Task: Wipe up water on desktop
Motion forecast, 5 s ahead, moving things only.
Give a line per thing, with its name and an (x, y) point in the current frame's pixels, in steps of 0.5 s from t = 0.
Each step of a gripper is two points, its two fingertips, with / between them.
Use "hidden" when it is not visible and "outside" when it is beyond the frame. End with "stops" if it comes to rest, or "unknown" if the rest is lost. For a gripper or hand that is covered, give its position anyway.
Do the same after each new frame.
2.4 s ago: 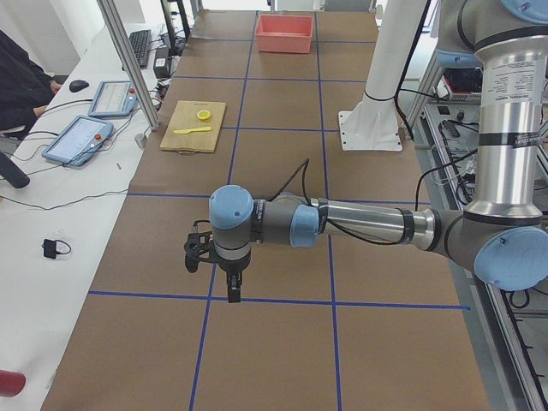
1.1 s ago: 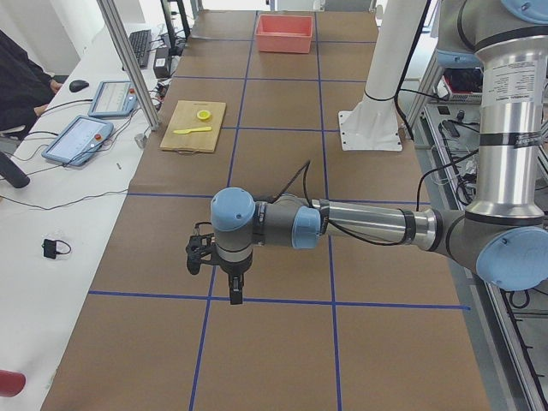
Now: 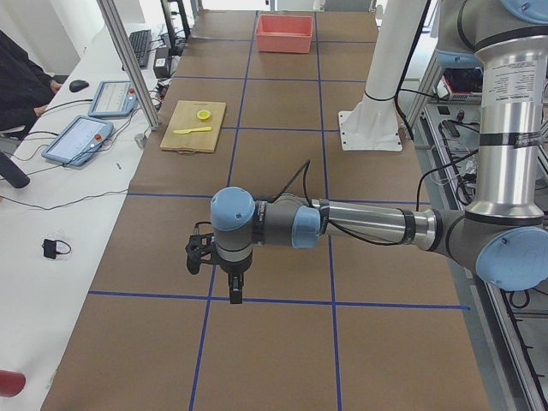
robot's left gripper: (237, 298)/(237, 266) (236, 297)/(236, 266) (236, 297)/(236, 265) (236, 297)/(236, 265) (236, 296)/(237, 265) (230, 284)/(232, 254) (221, 248)/(225, 219) (233, 221)/(234, 195) (249, 208)/(246, 184) (255, 210)/(252, 188) (255, 210)/(253, 193)

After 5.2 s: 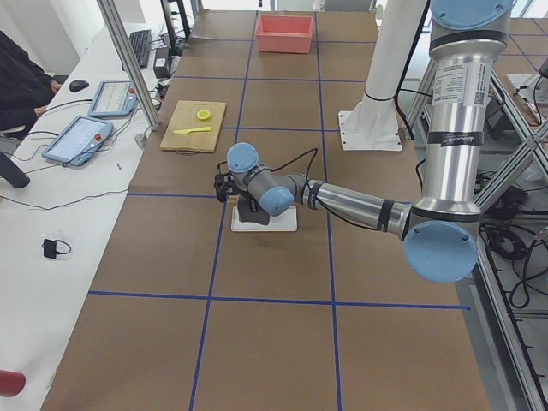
dark grey cloth: (254, 210) (249, 202) (244, 195) (238, 187) (243, 163) (249, 138) (254, 113) (260, 105) (265, 102) (271, 98) (273, 96)
robot's left gripper: (255, 209)/(254, 195) (255, 203)/(255, 201) (251, 193)/(251, 192) (241, 178)/(241, 178) (228, 138)/(227, 137) (238, 114)/(238, 113) (254, 100)/(254, 100) (261, 90)/(260, 90) (263, 89)/(262, 88) (270, 86)/(269, 86) (276, 85)/(276, 85)
robot's right gripper: (262, 7)/(262, 1) (262, 7)/(262, 1) (261, 7)/(261, 1) (258, 10)/(258, 5) (253, 18)/(248, 15) (258, 43)/(249, 40) (273, 75)/(262, 71) (285, 89)/(273, 85) stops

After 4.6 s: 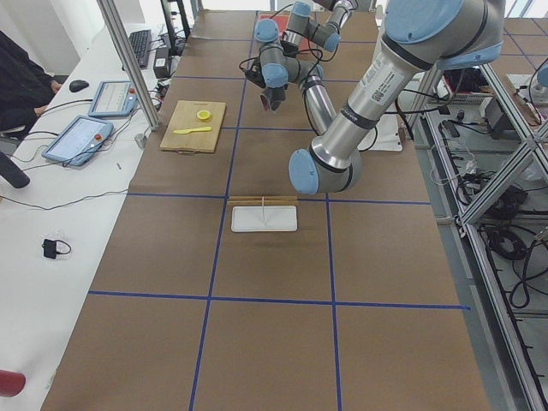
robot's left gripper: (272, 86)/(271, 86) (277, 85)/(276, 85) (277, 87)/(277, 86) (277, 87)/(276, 86) (277, 87)/(276, 87) (280, 90)/(270, 82) (271, 92)/(255, 79) (260, 106)/(248, 89) (248, 120)/(243, 103) (237, 135)/(236, 117) (235, 147)/(234, 130)
robot's right gripper: (284, 90)/(272, 85) (284, 89)/(272, 85) (281, 89)/(275, 87) (280, 88)/(277, 86) (279, 87)/(279, 87) (279, 85)/(279, 85) (281, 76)/(281, 76) (274, 64)/(274, 64) (268, 52)/(268, 52) (264, 43)/(264, 42) (267, 50)/(267, 49)

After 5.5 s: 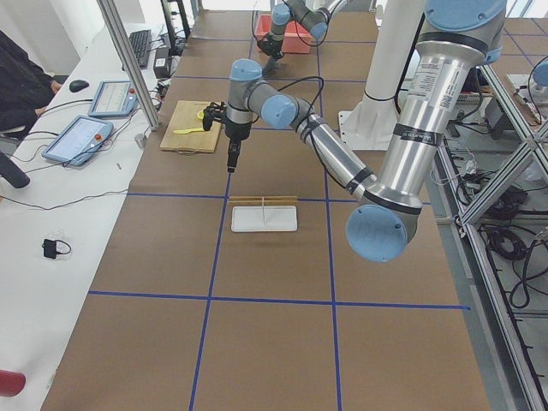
dark grey cloth: (270, 68) (274, 72) (280, 74) (285, 77) (270, 70) (261, 66) (274, 71) (288, 75) (289, 76) (273, 71) (260, 54)
robot's left gripper: (231, 170)/(234, 153) (219, 204)/(229, 186) (227, 236)/(239, 216) (233, 247)/(245, 227) (234, 247)/(246, 227) (240, 255)/(251, 234) (240, 257)/(251, 236) (239, 260)/(250, 238) (235, 262)/(246, 240) stops
robot's right gripper: (273, 60)/(272, 59) (284, 71)/(284, 70) (296, 77)/(296, 76) (288, 73)/(288, 72) (269, 61)/(269, 61) (261, 60)/(261, 60) (280, 67)/(280, 66) (299, 69)/(299, 69) (296, 78)/(295, 77) (277, 71)/(277, 70) (260, 57)/(260, 57)

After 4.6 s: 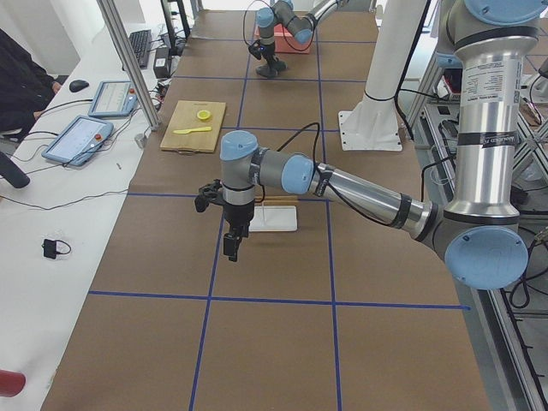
dark grey cloth: (270, 69) (257, 49) (254, 33) (269, 25) (284, 17) (287, 22) (287, 30) (287, 35) stops
robot's left gripper: (233, 260)/(244, 238) (234, 261)/(245, 239) (235, 263)/(246, 241) (242, 276)/(250, 251) (246, 284)/(254, 258) (246, 283)/(254, 258) (244, 294)/(253, 267) (255, 327)/(263, 296) (257, 332)/(264, 299) (253, 315)/(258, 283) (254, 313)/(259, 281)
robot's right gripper: (272, 68)/(272, 68) (257, 52)/(257, 52) (255, 19)/(255, 18) (276, 7)/(275, 6) (289, 10)/(289, 10) (283, 13)/(280, 9) (274, 13)/(273, 5) stops

